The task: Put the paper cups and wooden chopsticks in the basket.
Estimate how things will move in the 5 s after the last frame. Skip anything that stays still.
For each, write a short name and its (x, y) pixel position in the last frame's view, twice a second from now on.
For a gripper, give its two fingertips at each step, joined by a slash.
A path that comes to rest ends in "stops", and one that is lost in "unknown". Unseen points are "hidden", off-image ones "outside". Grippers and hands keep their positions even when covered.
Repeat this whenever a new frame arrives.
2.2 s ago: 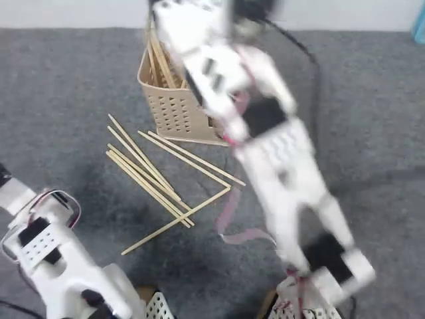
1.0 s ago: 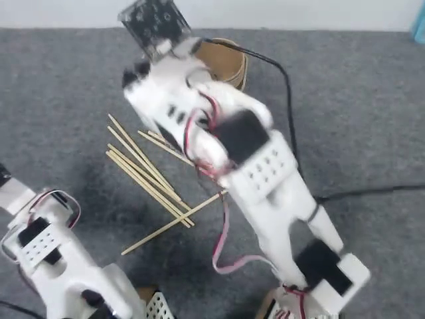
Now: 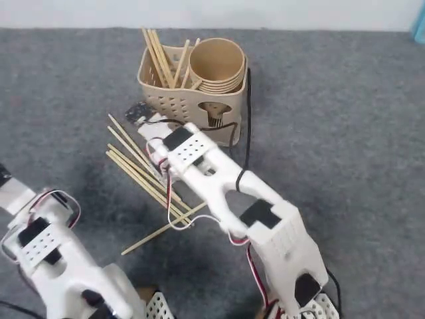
wooden chopstick: (141, 153) (141, 153) (143, 152) (153, 167) (212, 177) (271, 186) (330, 196) (330, 196) (330, 196) (330, 196) (331, 187)
wooden chopstick: (144, 163) (144, 163) (145, 164) (152, 177) stops
right gripper: (166, 186)/(178, 177) (165, 187)/(177, 178) (164, 179)/(171, 174) (175, 190)/(180, 186) (232, 208)/(239, 204) (288, 226)/(298, 222) (345, 245)/(357, 239) (340, 218)/(355, 214) (313, 169)/(330, 165) (309, 154)/(323, 150) (316, 145)/(322, 143)

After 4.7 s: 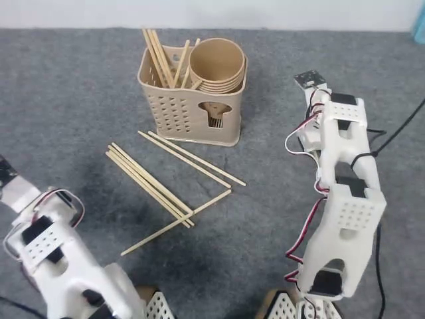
wooden chopstick: (330, 196) (332, 181) (325, 178) (274, 136) (223, 95) (183, 62) (183, 68) (183, 73) stops
left gripper: (60, 233)/(67, 228) (60, 233)/(67, 228) (60, 233)/(67, 228) (61, 233)/(67, 228) (61, 233)/(68, 228) (61, 233)/(68, 228) (61, 233)/(68, 228) (62, 229)/(69, 224) (69, 207)/(76, 202) (86, 178)/(94, 173) (93, 177)/(101, 173)
right gripper: (311, 153)/(317, 151) (319, 140)/(325, 138) (318, 132)/(325, 131) (264, 91)/(272, 89) (209, 51)/(219, 48) (166, 18)/(179, 13) (168, 13)/(192, 7) (193, 29)/(226, 23) (290, 125)/(317, 122) (306, 187)/(323, 187) (303, 200)/(317, 200)

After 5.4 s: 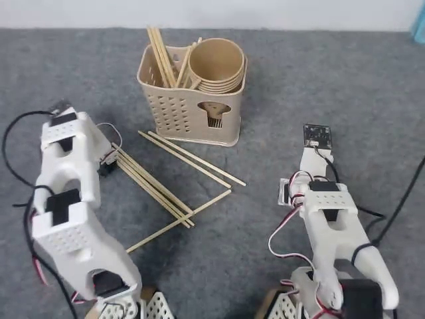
wooden chopstick: (151, 187) (152, 187) (152, 187) (152, 187) (140, 197) (131, 188) (114, 160) (92, 131) (89, 49) (119, 2) (143, 25)
wooden chopstick: (148, 189) (148, 190) (148, 190) (147, 190) (137, 199) stops
wooden chopstick: (176, 223) (175, 223) (175, 224) (174, 225) (169, 230) (166, 246) (165, 254) stops
left gripper: (98, 177)/(106, 173) (101, 170)/(111, 165) (104, 163)/(115, 157) (106, 157)/(120, 149) (106, 162)/(116, 158) (100, 149)/(106, 146) (82, 120)/(87, 116) (59, 91)/(66, 87) (54, 33)/(63, 31) (83, 0)/(93, 0) (116, 6)/(125, 5)

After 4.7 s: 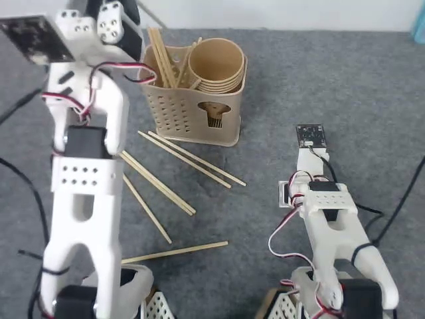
wooden chopstick: (151, 179) (151, 179) (151, 179) (151, 179) (151, 179) (151, 179) (151, 179) (143, 185) (143, 185) (131, 170) (106, 116)
wooden chopstick: (136, 3) (148, 40) (151, 62) (152, 66) stops
left gripper: (101, 0)/(110, 0) (126, 10)/(135, 8) (131, 34)/(156, 31) (101, 81)/(126, 74) (68, 131)/(88, 120) (100, 152)/(116, 141) (105, 154)/(118, 146) (108, 153)/(114, 149) (108, 153)/(113, 149) (97, 132)/(102, 128) (64, 72)/(70, 68)

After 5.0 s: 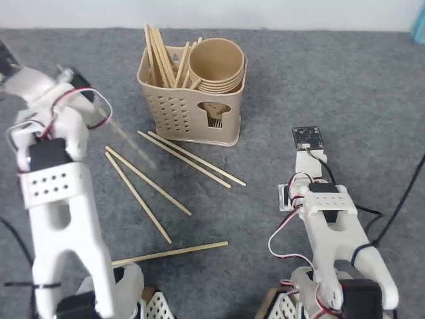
wooden chopstick: (149, 181) (149, 181) (149, 181) (149, 181) (149, 181) (149, 181) (149, 181) (149, 181) (142, 186) (135, 189) (135, 189)
wooden chopstick: (106, 116) (103, 38) (142, 30) (148, 47) (148, 65) (149, 73) stops
wooden chopstick: (138, 197) (138, 197) (138, 197) (138, 197) (138, 197) (138, 197) (138, 197) (138, 197) (134, 194) (125, 180) (110, 149)
left gripper: (64, 72)/(70, 68) (52, 2)/(60, 1) (101, 0)/(111, 0) (113, 6)/(131, 4) (111, 21)/(147, 14) (81, 82)/(118, 68) (75, 141)/(106, 122) (97, 178)/(124, 155) (101, 174)/(111, 163) (94, 158)/(100, 153) (81, 127)/(87, 122)

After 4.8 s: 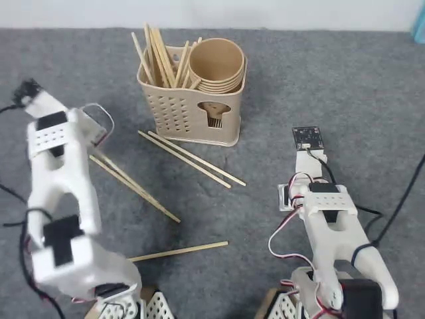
wooden chopstick: (135, 189) (135, 189) (135, 189) (135, 189) (135, 189) (135, 189) (135, 189) (135, 189) (135, 189) (135, 189) (128, 180)
wooden chopstick: (117, 169) (100, 119) (95, 58) (126, 43) (154, 34) (163, 54) (163, 65) stops
left gripper: (89, 149)/(95, 144) (69, 94)/(76, 90) (58, 29)/(66, 24) (97, 13)/(106, 11) (133, 4)/(141, 3) (144, 20)/(158, 17) (119, 43)/(153, 35) (84, 126)/(109, 113) (75, 160)/(94, 148) (84, 161)/(97, 153) (80, 151)/(89, 145)

